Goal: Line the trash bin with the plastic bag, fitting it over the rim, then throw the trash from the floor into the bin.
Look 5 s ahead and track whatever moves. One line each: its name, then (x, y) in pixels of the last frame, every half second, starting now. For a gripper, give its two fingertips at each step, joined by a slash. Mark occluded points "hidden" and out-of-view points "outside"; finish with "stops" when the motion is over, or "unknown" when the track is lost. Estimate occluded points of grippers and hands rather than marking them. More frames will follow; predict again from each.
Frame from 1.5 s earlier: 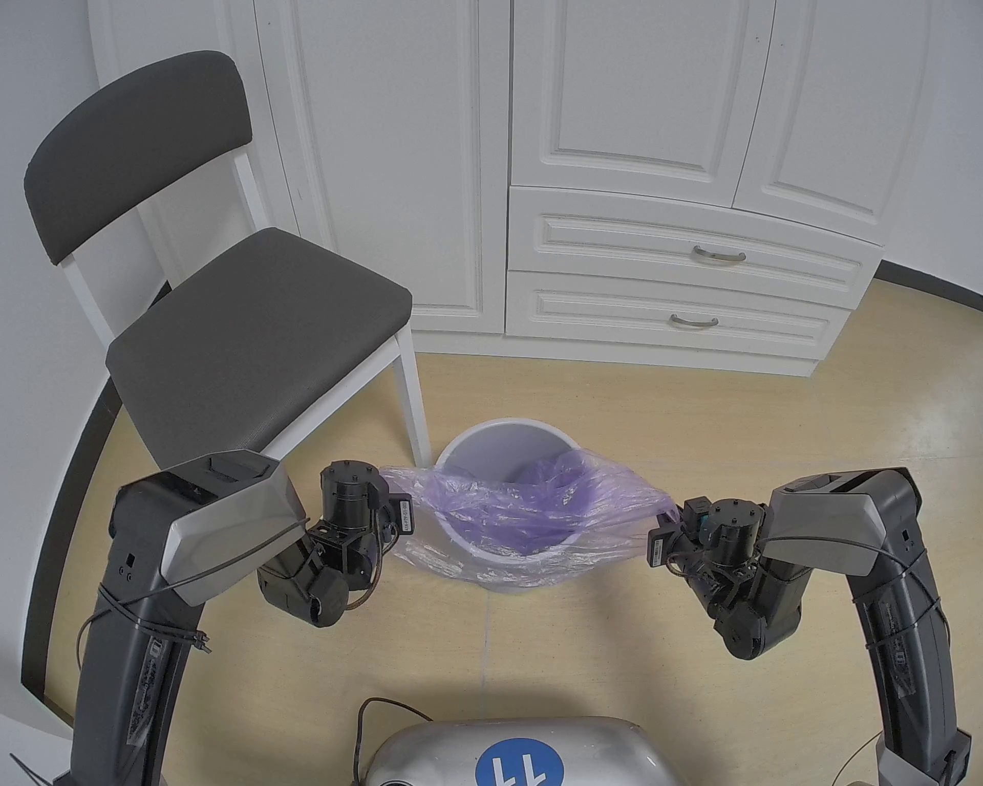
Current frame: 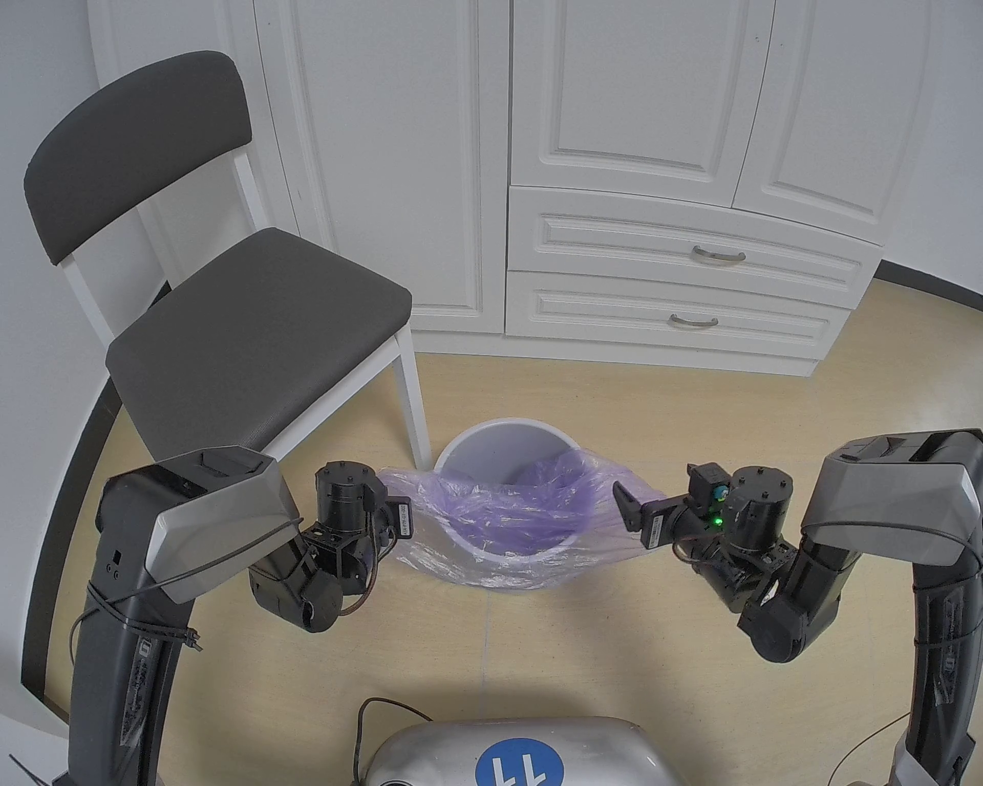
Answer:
purple plastic bag: (524, 519) (525, 519) (524, 520) (522, 520) (520, 520) (519, 520) (519, 520) (516, 520) (511, 510) (512, 491) (513, 486)
robot's left gripper: (378, 488)/(382, 488) (350, 490)/(414, 494) (353, 512)/(419, 534) (348, 488)/(417, 516) (345, 480)/(414, 514) (340, 477)/(409, 511) (339, 478)/(407, 511) (338, 476)/(407, 509) (336, 472)/(405, 503) (338, 469)/(407, 501) (344, 477)/(413, 509)
robot's right gripper: (618, 486)/(687, 469) (576, 532)/(648, 508) (574, 541)/(645, 516) (547, 543)/(614, 495) (527, 596)/(566, 527) (518, 531)/(555, 467) (518, 540)/(555, 481) (528, 508)/(530, 505) (523, 417)/(526, 414) (537, 387)/(540, 386) (515, 388)/(572, 367)

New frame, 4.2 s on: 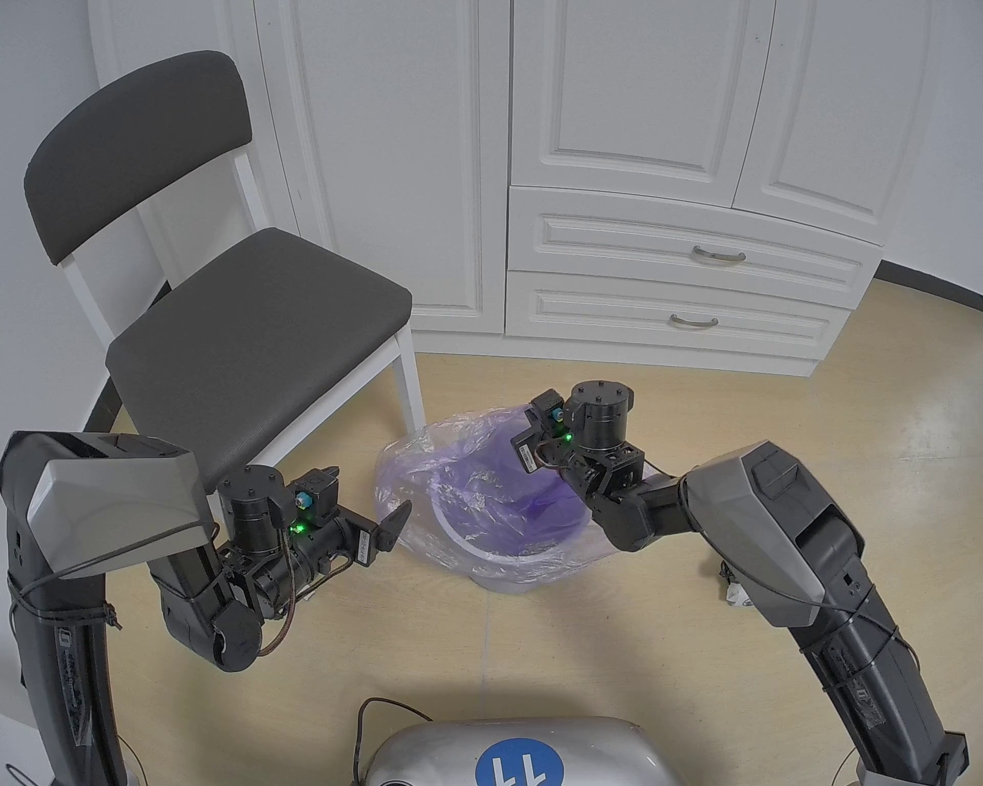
purple plastic bag: (508, 500) (515, 485) stops
robot's left gripper: (336, 471)/(405, 503) (341, 472)/(411, 504) (345, 477)/(414, 510) (347, 480)/(415, 512) (358, 496)/(423, 515) (369, 469)/(435, 478) (353, 458)/(416, 461) (350, 454)/(410, 448) (354, 445)/(414, 437) stops
robot's right gripper: (529, 409)/(532, 407) (542, 380)/(546, 379) (517, 393)/(581, 366) (543, 460)/(606, 430) (572, 477)/(644, 466) (575, 489)/(645, 481) (590, 485)/(656, 479) (600, 458)/(663, 457) (605, 435)/(665, 438) (608, 403)/(663, 417) (607, 419)/(661, 433)

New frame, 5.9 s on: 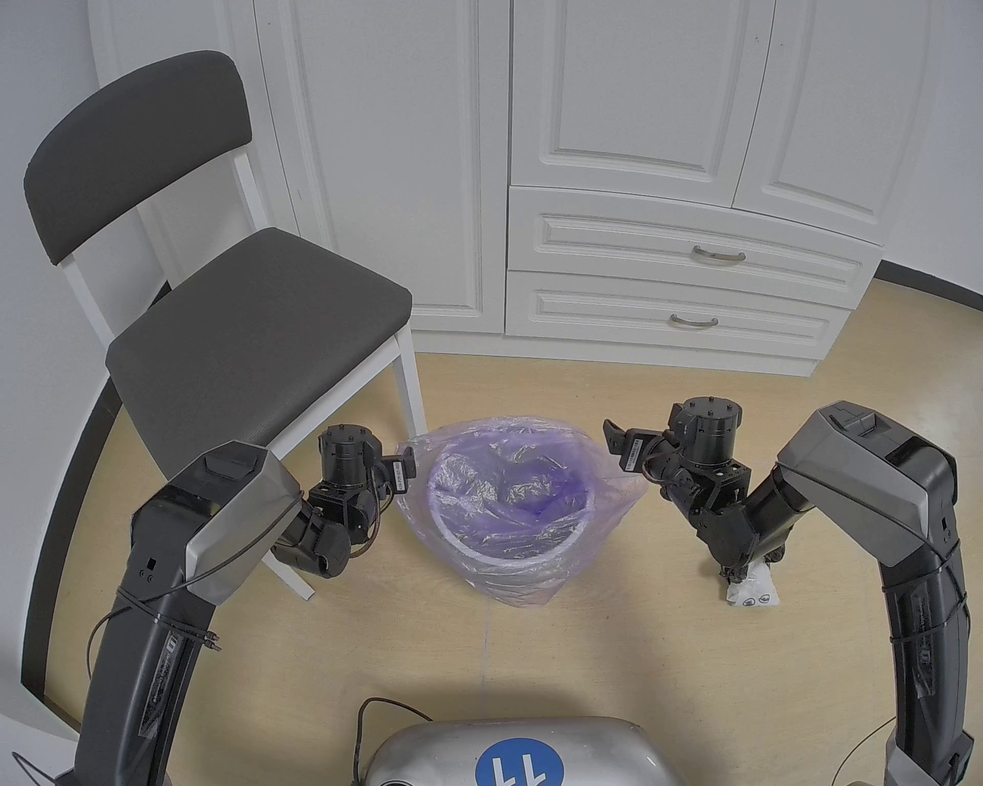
robot's left gripper: (346, 454)/(406, 450) (350, 435)/(409, 426) (353, 445)/(411, 436) (356, 453)/(413, 444) (356, 469)/(412, 461) (346, 489)/(403, 485) (342, 467)/(401, 464) (351, 471)/(410, 468) (352, 508)/(409, 509) (349, 512)/(406, 513) (332, 517)/(392, 527)
robot's right gripper: (610, 424)/(670, 431) (612, 462)/(669, 468) (609, 479)/(664, 487) (601, 477)/(653, 490) (604, 492)/(656, 505) (598, 510)/(652, 520) (591, 504)/(646, 514) (610, 469)/(664, 484) (613, 443)/(668, 461) (593, 451)/(649, 467) (568, 477)/(629, 486)

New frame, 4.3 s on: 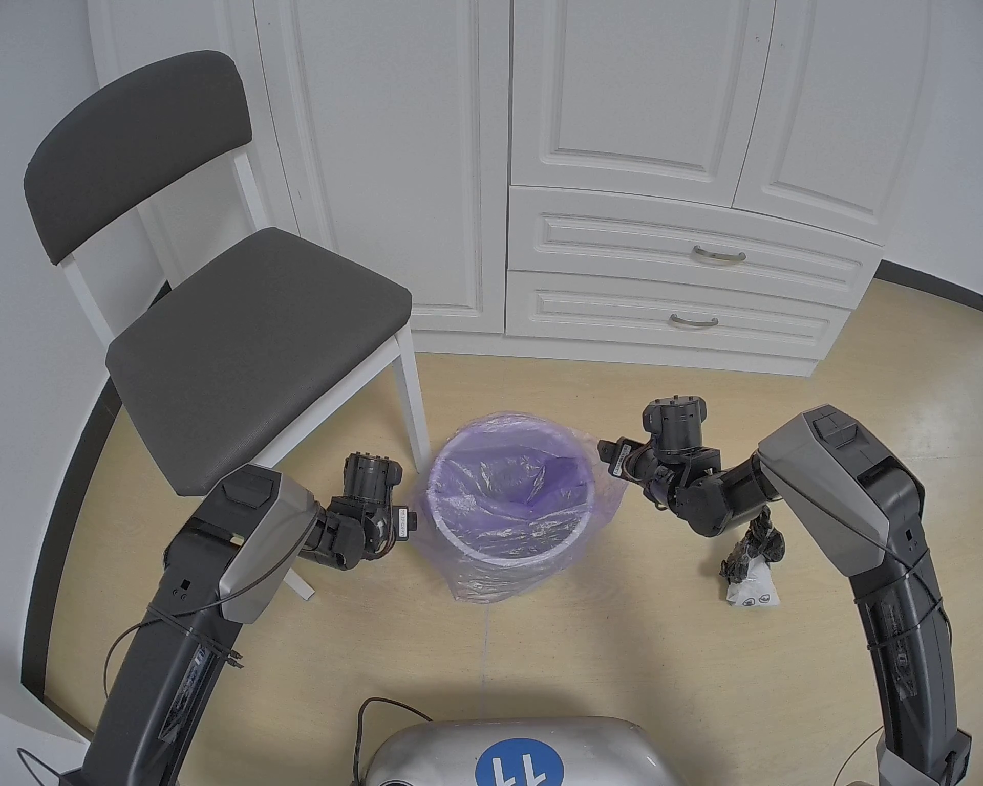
robot's left gripper: (350, 513)/(407, 514) (341, 518)/(399, 522) (327, 506)/(390, 522) (327, 489)/(394, 506) (325, 476)/(392, 493) (330, 479)/(398, 496) (334, 470)/(402, 486) (334, 467)/(403, 482) (334, 467)/(403, 482) (332, 465)/(400, 480) (339, 465)/(408, 480)
robot's right gripper: (604, 446)/(659, 463) (578, 466)/(637, 478) (565, 487)/(628, 492) (577, 526)/(641, 515) (589, 558)/(653, 536) (587, 571)/(649, 547) (608, 509)/(668, 504) (626, 466)/(682, 473) (617, 468)/(675, 475) (602, 507)/(659, 513) (602, 533)/(655, 536)

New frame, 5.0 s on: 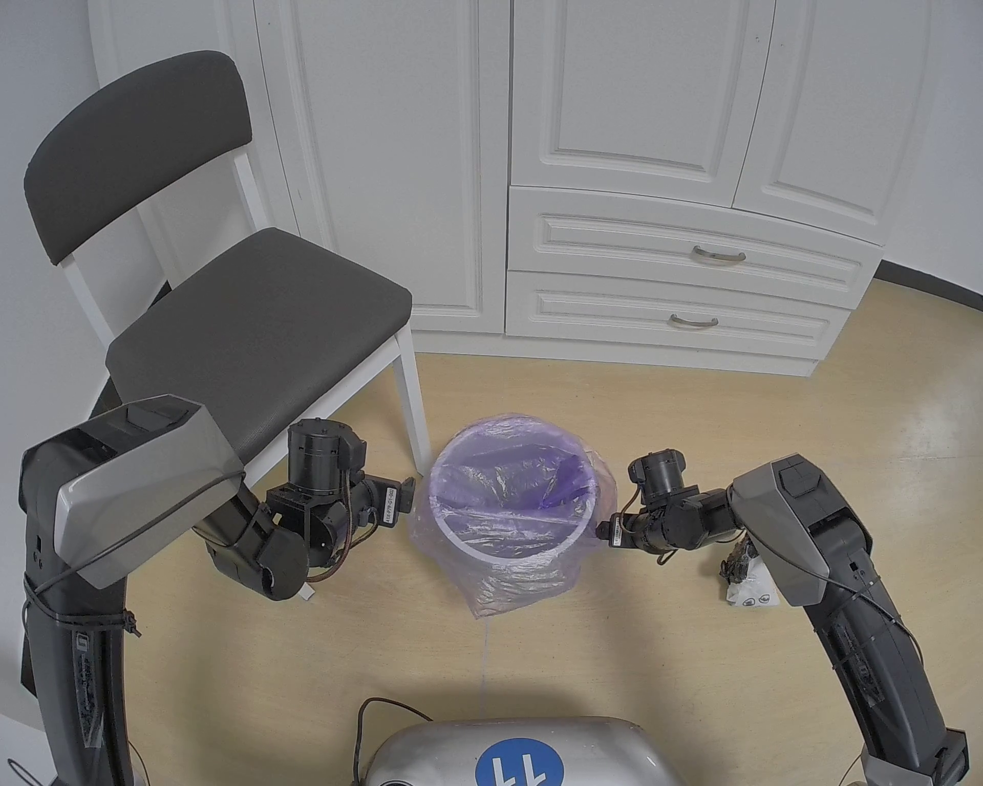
robot's left gripper: (339, 465)/(408, 480) (361, 447)/(429, 470) (420, 434)/(482, 464) (434, 467)/(493, 497) (446, 487)/(502, 526) (480, 473)/(539, 510) (451, 445)/(505, 482) (413, 426)/(466, 458) (394, 410)/(454, 431) (383, 390)/(446, 406) (384, 395)/(447, 407)
robot's right gripper: (602, 533)/(655, 536) (607, 488)/(660, 499) (621, 451)/(679, 458) (623, 438)/(683, 441) (622, 437)/(684, 438) (622, 439)/(683, 438) (622, 437)/(683, 436) (620, 428)/(681, 429) (619, 431)/(680, 431) (614, 419)/(675, 420) (602, 442)/(663, 441)

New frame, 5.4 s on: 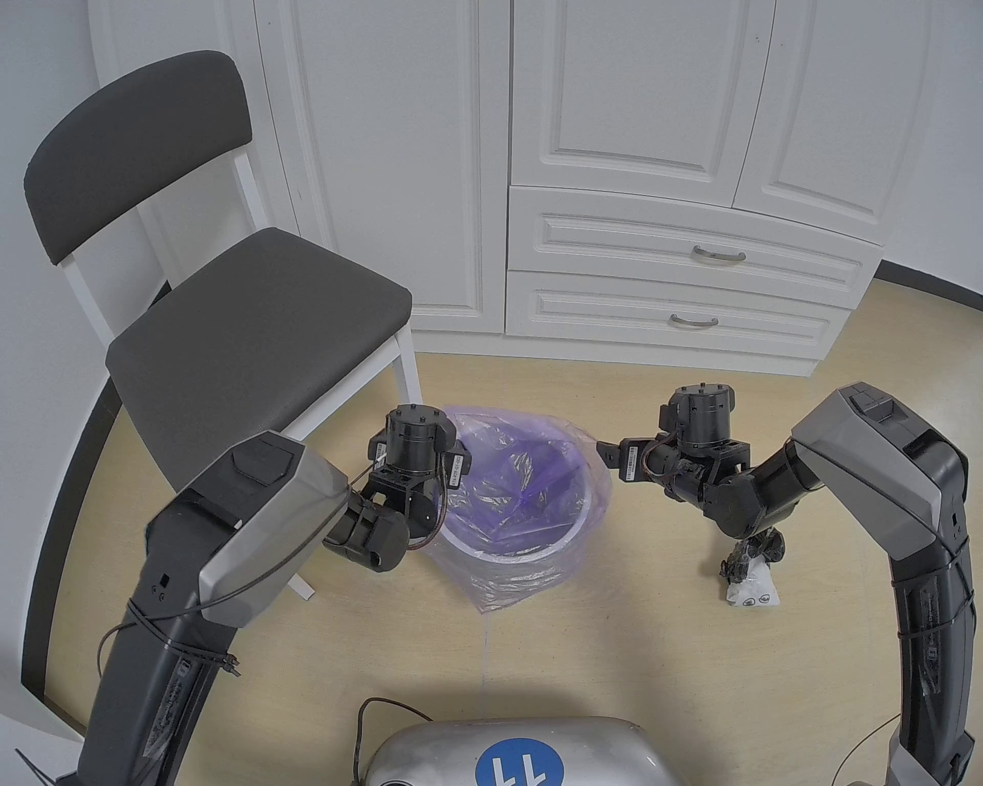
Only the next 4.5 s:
purple plastic bag: (507, 505) (506, 505) (505, 505) (507, 506) (507, 513) (511, 516) (524, 517) (511, 522) stops
light gray trash bin: (508, 504) (508, 504) (508, 504) (508, 504) (510, 506) (515, 507) (527, 510) (518, 517) stops
robot's left gripper: (389, 432)/(455, 442) (384, 434)/(449, 415) (375, 445)/(431, 415) (371, 466)/(425, 438) (361, 494)/(414, 472) (353, 538)/(410, 524) (382, 551)/(446, 542) (354, 550)/(416, 540) (346, 533)/(407, 524) (359, 536)/(416, 537)
robot's right gripper: (602, 446)/(663, 444) (603, 443)/(663, 442) (603, 441)/(663, 441) (603, 445)/(663, 444) (604, 448)/(663, 447) (604, 450)/(663, 449) (605, 449)/(665, 448) (606, 457)/(665, 455) (615, 473)/(671, 471) (618, 480)/(672, 479)

